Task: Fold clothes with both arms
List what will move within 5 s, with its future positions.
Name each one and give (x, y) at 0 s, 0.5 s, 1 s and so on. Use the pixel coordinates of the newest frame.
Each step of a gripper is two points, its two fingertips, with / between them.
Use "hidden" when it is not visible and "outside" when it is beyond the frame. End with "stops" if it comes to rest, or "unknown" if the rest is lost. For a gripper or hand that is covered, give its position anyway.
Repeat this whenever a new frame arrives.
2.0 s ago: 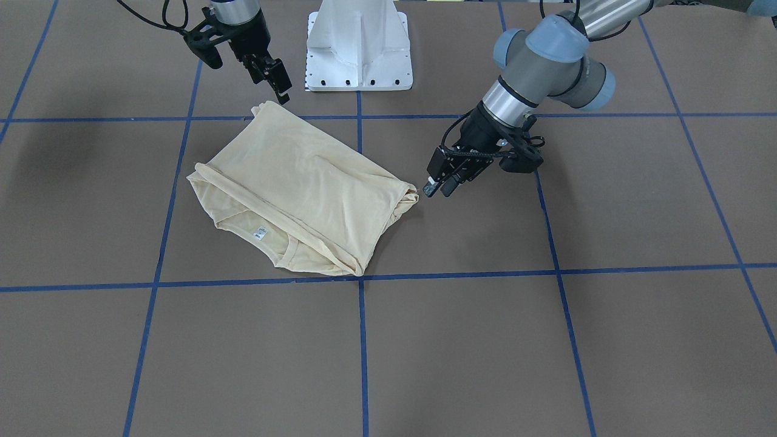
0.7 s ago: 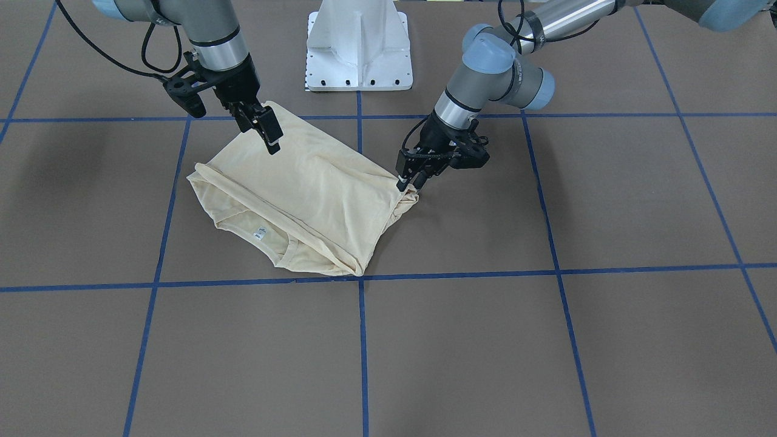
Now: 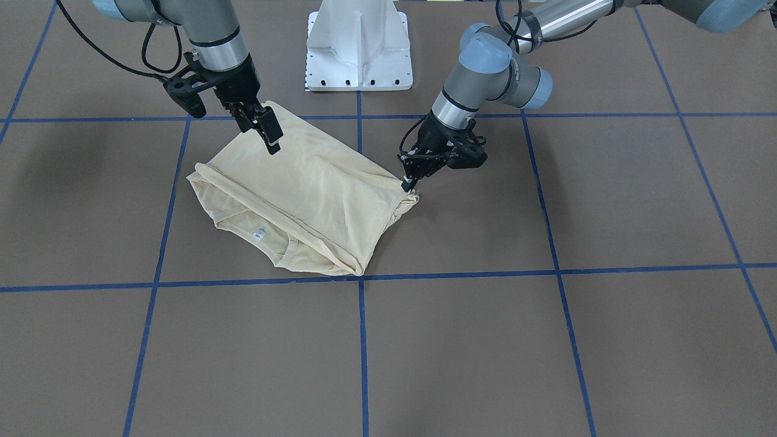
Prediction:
cream T-shirt: (302, 195) (328, 216) (354, 236) (361, 240) stops
robot's left gripper: (407, 195)/(407, 195) (433, 240)/(432, 240) (439, 311)/(438, 311) (437, 339)/(421, 339) (457, 318)/(439, 316) (465, 301)/(448, 299) stops
robot's right gripper: (274, 153)/(248, 133) (274, 156)/(247, 135) (279, 162)/(252, 141) (293, 168)/(266, 148) (305, 164)/(278, 145) (305, 156)/(283, 135) (303, 160)/(282, 140) (308, 163)/(287, 144) (309, 164)/(288, 146) (308, 166)/(288, 149) (306, 162)/(297, 155)

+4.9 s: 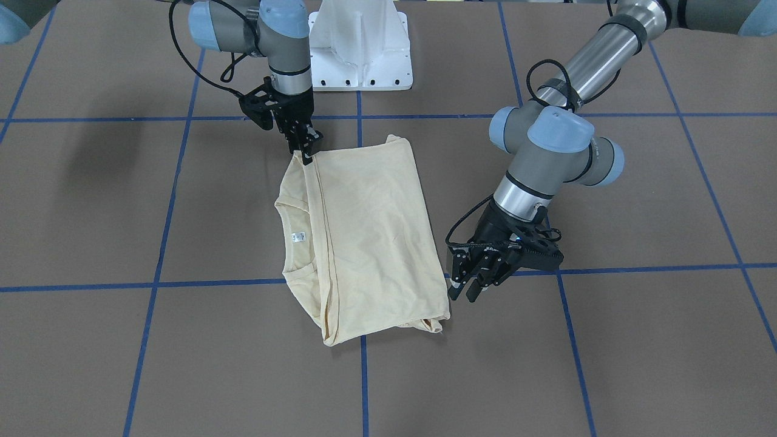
cream T-shirt: (361, 240) (361, 240) (360, 234) (357, 225) (354, 221) (354, 221) (354, 221) (355, 218) (356, 213) (357, 210) (363, 239)
robot's left gripper: (468, 301)/(450, 299) (467, 300)/(450, 299) (456, 257)/(442, 257) (436, 166)/(426, 165) (417, 135)/(407, 136) (412, 133)/(402, 135) (410, 134)/(403, 135) (405, 132)/(405, 132) (400, 105)/(399, 105) (408, 141)/(408, 141) (432, 233)/(431, 233)
robot's right gripper: (308, 164)/(294, 152) (303, 158)/(302, 158) (307, 147)/(306, 146) (305, 131)/(305, 131) (303, 130)/(302, 129) (304, 129)/(304, 128) (304, 129)/(304, 128) (304, 129)/(304, 128) (301, 122)/(300, 122) (289, 163)/(288, 162) (304, 225)/(303, 225)

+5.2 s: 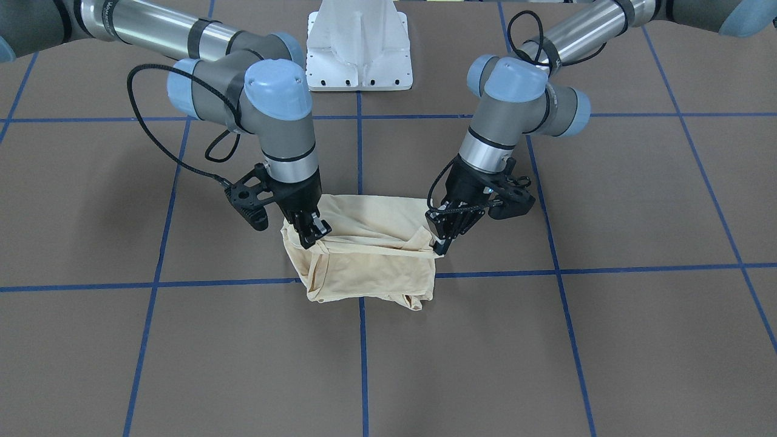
robot's left gripper: (437, 254)/(437, 255) (445, 307)/(443, 307) (497, 339)/(460, 348) (588, 347)/(540, 344) (747, 335)/(688, 319) outside outside outside outside outside outside
robot's right gripper: (308, 247)/(307, 246) (314, 305)/(309, 300) (276, 362)/(243, 339) (157, 374)/(108, 358) outside outside outside outside outside outside outside

